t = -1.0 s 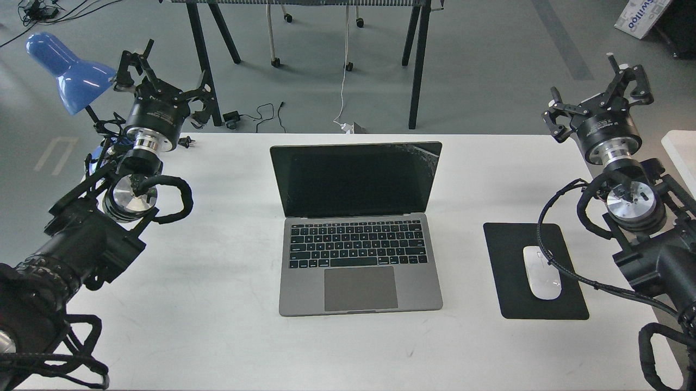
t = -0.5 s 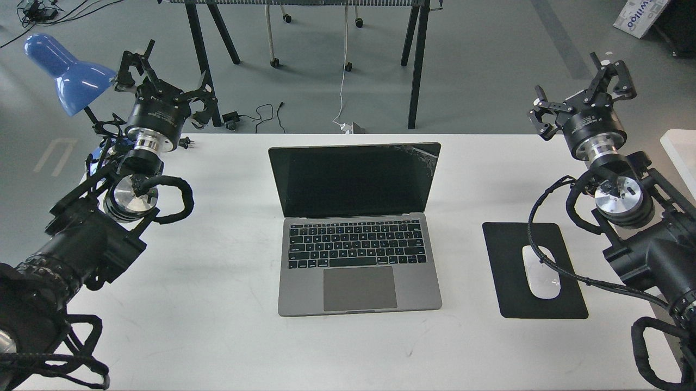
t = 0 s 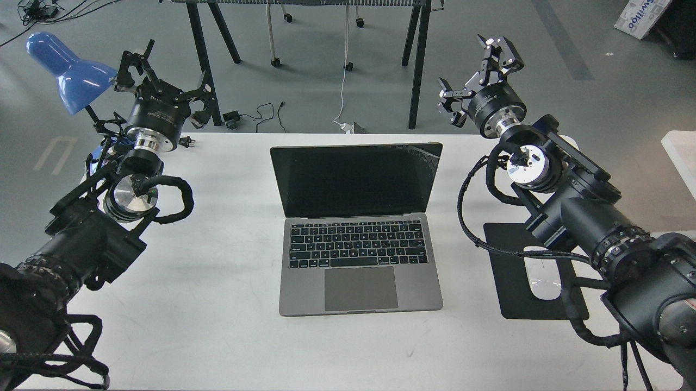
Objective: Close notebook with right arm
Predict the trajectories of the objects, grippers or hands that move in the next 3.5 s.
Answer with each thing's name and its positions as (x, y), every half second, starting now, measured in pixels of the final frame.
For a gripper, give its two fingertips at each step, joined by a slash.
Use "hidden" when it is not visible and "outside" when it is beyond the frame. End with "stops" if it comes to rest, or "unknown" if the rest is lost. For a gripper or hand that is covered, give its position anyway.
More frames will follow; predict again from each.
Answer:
grey laptop: (358, 228) (358, 231) (359, 245) (360, 263) stops
robot's right gripper: (475, 39)/(440, 78) (434, 63)/(408, 104) (421, 90)/(399, 134) (408, 137)/(390, 181) (397, 192)/(389, 234) (399, 215)/(395, 256) (401, 212)/(396, 252) (505, 40)/(467, 84)

